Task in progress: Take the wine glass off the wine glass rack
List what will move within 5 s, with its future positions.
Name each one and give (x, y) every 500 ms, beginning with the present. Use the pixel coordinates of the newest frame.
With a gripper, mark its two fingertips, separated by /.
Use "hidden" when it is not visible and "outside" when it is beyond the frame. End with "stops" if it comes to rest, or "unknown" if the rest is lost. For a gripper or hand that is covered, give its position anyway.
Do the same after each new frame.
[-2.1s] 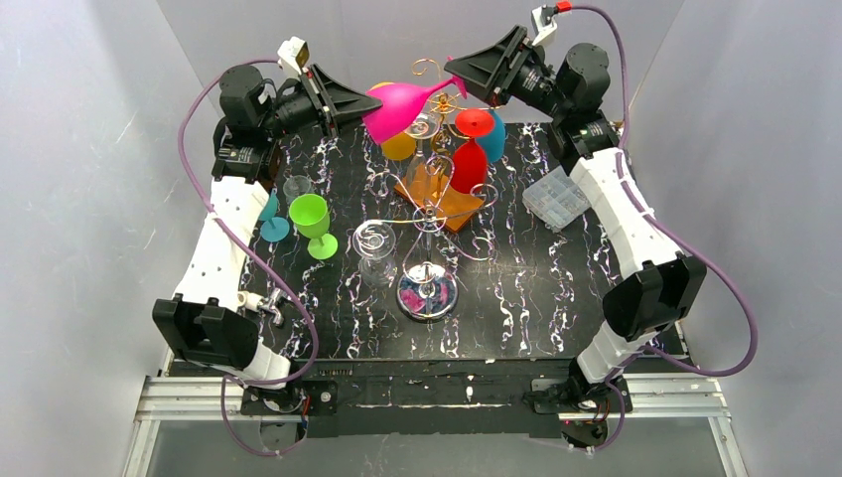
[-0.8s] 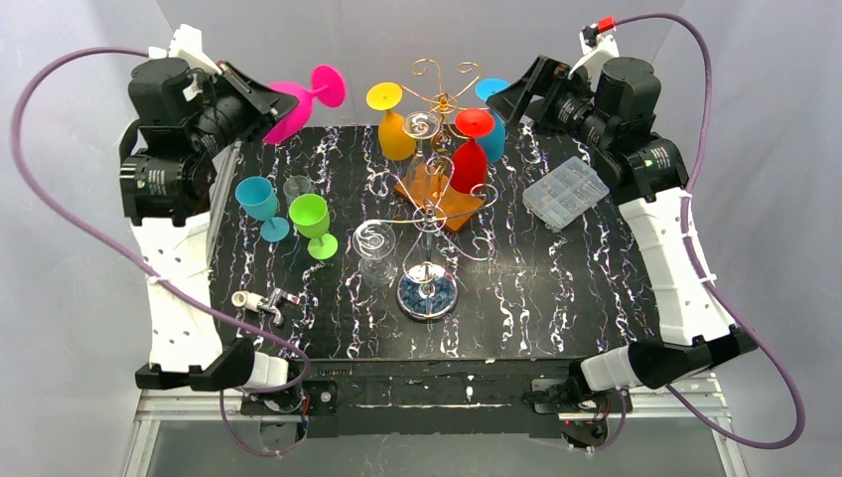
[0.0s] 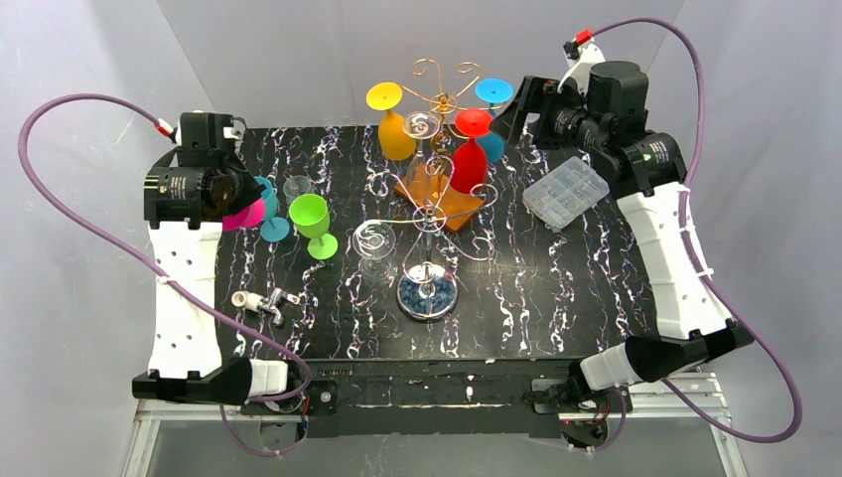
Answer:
pink wine glass: (241, 211) (254, 234) (265, 247) stops
robot's left gripper: (248, 197)/(250, 196) (260, 228)/(262, 226) (272, 236)/(274, 235) (280, 236)/(282, 234) (277, 238)/(286, 231) (269, 235)/(287, 223) (257, 223)/(277, 210) (253, 204)/(285, 183) (276, 182)/(308, 158) (278, 175)/(311, 151) (278, 175)/(312, 151)
robot's right gripper: (493, 124)/(528, 127) (490, 129)/(525, 130) (485, 131)/(521, 133) (485, 131)/(521, 132) (484, 132)/(519, 132) (481, 131)/(516, 131) (473, 130)/(507, 130) (403, 166)/(439, 148) (364, 235)/(397, 200) (360, 252)/(391, 215) (355, 254)/(386, 217)

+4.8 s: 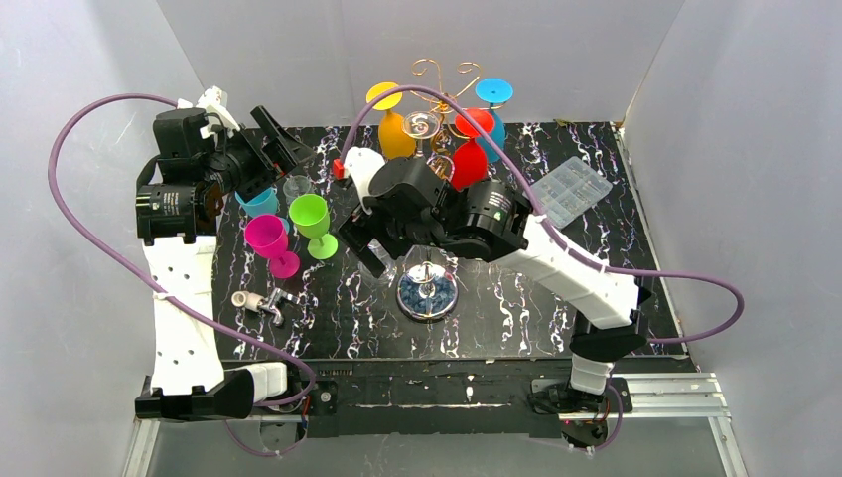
robot's right gripper: (358, 254)/(389, 217) (355, 253)/(386, 216) (355, 255)/(384, 218) (357, 254)/(385, 219) (359, 253)/(383, 222) (358, 250)/(383, 219) (353, 247)/(378, 217) (348, 236)/(374, 206) (354, 224)/(382, 195) (366, 221)/(396, 193) (373, 234)/(402, 205)

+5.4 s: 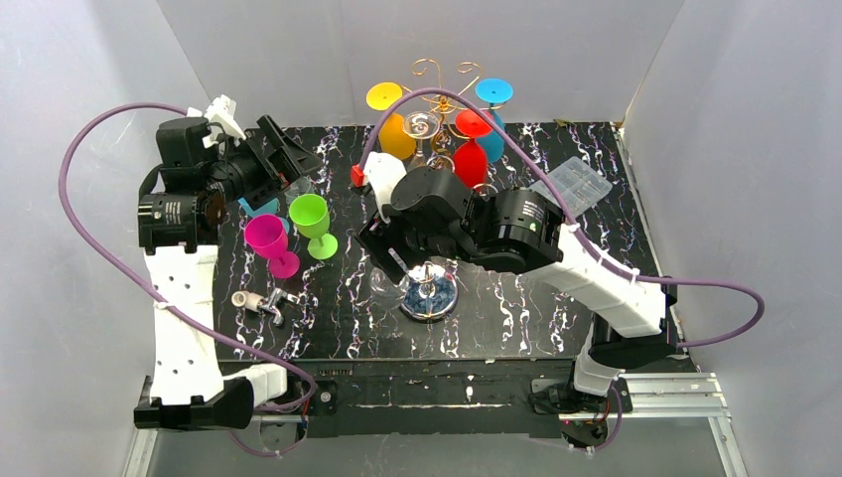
clear wine glass: (385, 269) (371, 271) (369, 270) (372, 269) (369, 270) stops
robot's left gripper: (289, 184)/(320, 160) (276, 198)/(311, 184) (293, 228)/(328, 239) (322, 247)/(349, 282) (337, 237)/(358, 281) (348, 232)/(362, 263) (357, 234)/(365, 256) (371, 236)/(377, 256) (387, 245)/(390, 260) (400, 253)/(401, 257) (401, 250)/(401, 253)
robot's right gripper: (374, 258)/(399, 227) (357, 256)/(382, 225) (352, 256)/(378, 226) (366, 251)/(393, 221) (361, 251)/(388, 223) (361, 248)/(389, 220) (360, 249)/(387, 220) (360, 248)/(387, 220) (360, 248)/(387, 220) (360, 245)/(388, 217) (356, 246)/(391, 212)

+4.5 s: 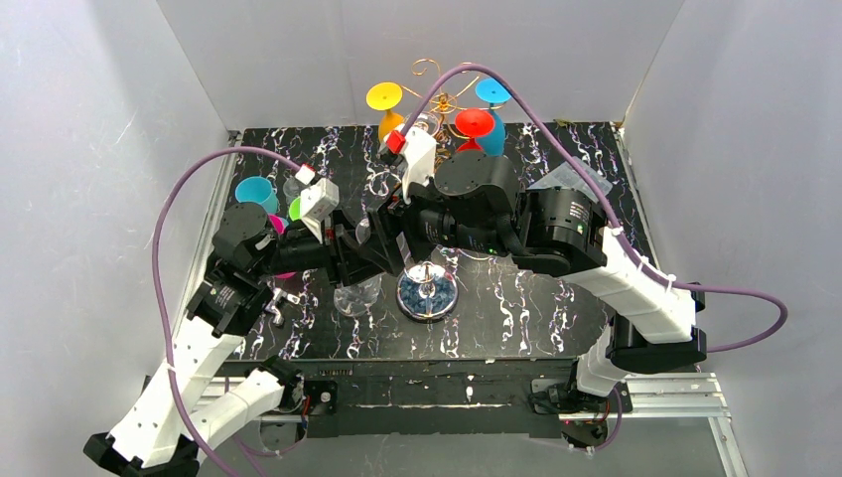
clear wine glass: (362, 269) (365, 271) (366, 264) (364, 234) (369, 177) (344, 141) (341, 124) (344, 122) (347, 120) (352, 118) (377, 103)
robot's left gripper: (397, 251)/(399, 260) (401, 252)/(402, 255) (400, 240)/(401, 241) (383, 195)/(384, 195) (361, 130)/(362, 128) (338, 111)/(337, 107) (336, 99)/(334, 96) (341, 103)/(340, 100) (344, 103)/(343, 100) (345, 104)/(344, 100) (360, 112)/(353, 69)
robot's right gripper: (360, 248)/(388, 219) (359, 243)/(386, 215) (370, 239)/(405, 204) (410, 209)/(447, 175) (394, 180)/(441, 151) (397, 136)/(434, 113) (377, 139)/(400, 121) (369, 128)/(385, 119) (367, 126)/(382, 119) (378, 122)/(381, 121) (383, 117)/(388, 116)

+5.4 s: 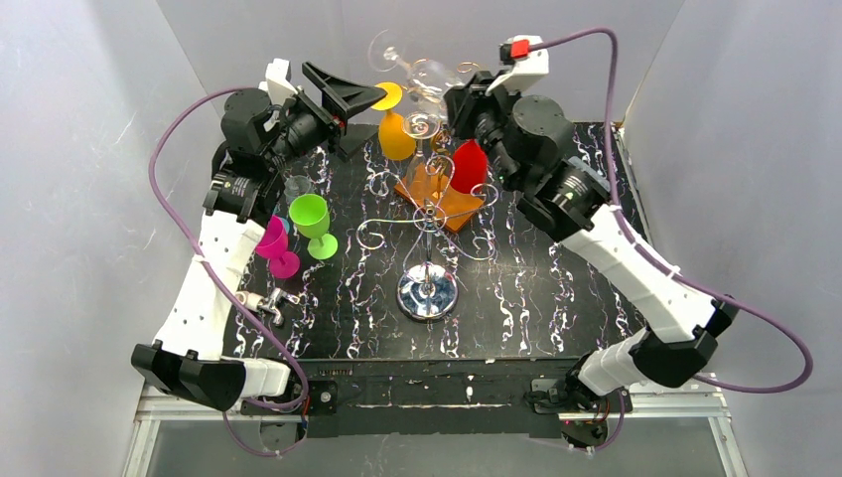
clear wine glass: (421, 74) (509, 64) (537, 106) (558, 152) (546, 207) (542, 231) (540, 238) stops
robot's left gripper: (377, 127)/(384, 91) (382, 140)/(394, 108) (379, 146)/(395, 119) (373, 157)/(393, 134) (363, 175)/(388, 160) (361, 183)/(386, 171) (361, 186)/(387, 175) (363, 186)/(388, 175) (361, 184)/(389, 173) (348, 186)/(381, 175) (344, 185)/(378, 175)
robot's right gripper: (448, 87)/(454, 87) (539, 82)/(546, 83) (560, 124)/(566, 125) (580, 170)/(586, 171) (566, 212)/(571, 213) (560, 232)/(565, 232) (558, 235)/(562, 235) (553, 216)/(567, 218) (551, 190)/(583, 194) (486, 126)/(531, 127) (458, 127)/(502, 124)

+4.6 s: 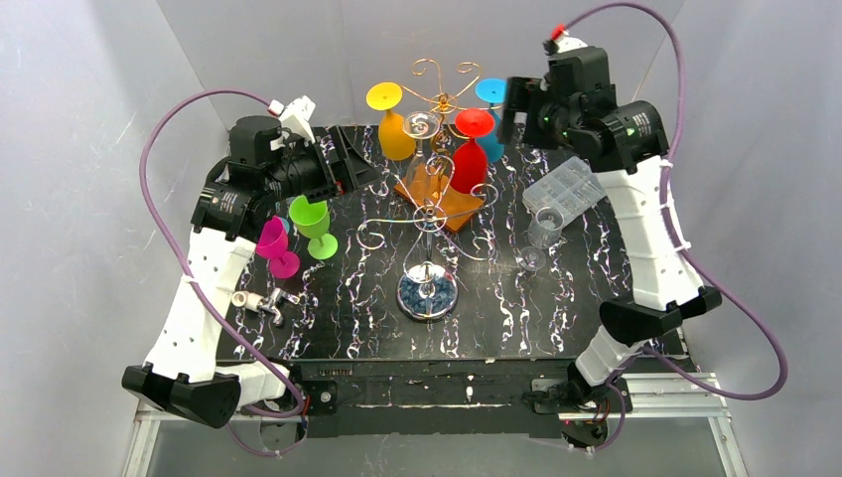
red wine glass: (471, 152) (471, 152) (471, 152) (470, 152) (466, 153) (467, 152) (467, 154) (463, 151) (460, 145) (461, 134) (471, 136)
robot's right gripper: (501, 132)/(545, 135) (459, 128)/(503, 125) (457, 127)/(501, 122) (454, 124)/(497, 119) (453, 125)/(490, 120) (455, 122)/(492, 118) (458, 121)/(496, 117) (450, 128)/(487, 123) (446, 123)/(483, 119) (449, 111)/(487, 107) (453, 111)/(491, 108)

